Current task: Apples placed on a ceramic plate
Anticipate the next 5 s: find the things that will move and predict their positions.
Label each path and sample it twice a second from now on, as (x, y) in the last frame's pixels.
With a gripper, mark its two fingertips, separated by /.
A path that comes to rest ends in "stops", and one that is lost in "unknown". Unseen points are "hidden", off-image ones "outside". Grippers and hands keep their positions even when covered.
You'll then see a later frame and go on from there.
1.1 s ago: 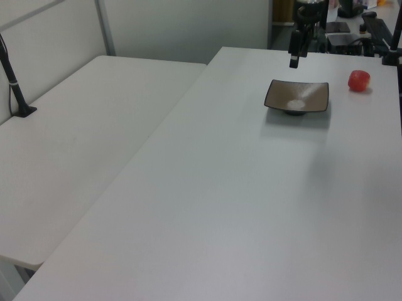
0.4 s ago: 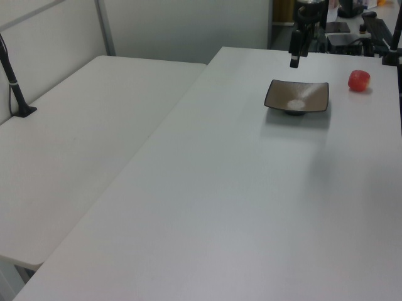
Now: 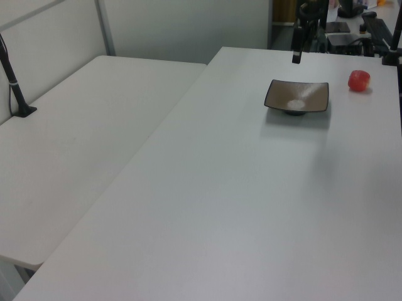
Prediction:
red apple: (359, 81) (359, 81) (359, 81) (359, 81) (359, 81) (359, 81) (360, 80) (361, 80) (360, 79) (358, 70) (346, 57)
gripper: (305, 53)/(296, 64) (322, 41)/(312, 51) (333, 45)/(323, 56) (355, 49)/(345, 60) (360, 60)/(350, 72) (363, 64)/(354, 77) (363, 71)/(354, 83) (361, 74)/(354, 82) (360, 73)/(354, 82) (359, 64)/(352, 73) (347, 52)/(340, 59)

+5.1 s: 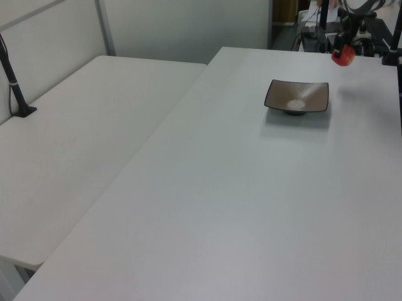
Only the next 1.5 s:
red apple: (344, 55) (313, 66) (296, 85) (294, 93)
gripper: (345, 50)/(337, 57) (312, 58)/(303, 65) (303, 74)/(293, 83) (303, 69)/(290, 79)

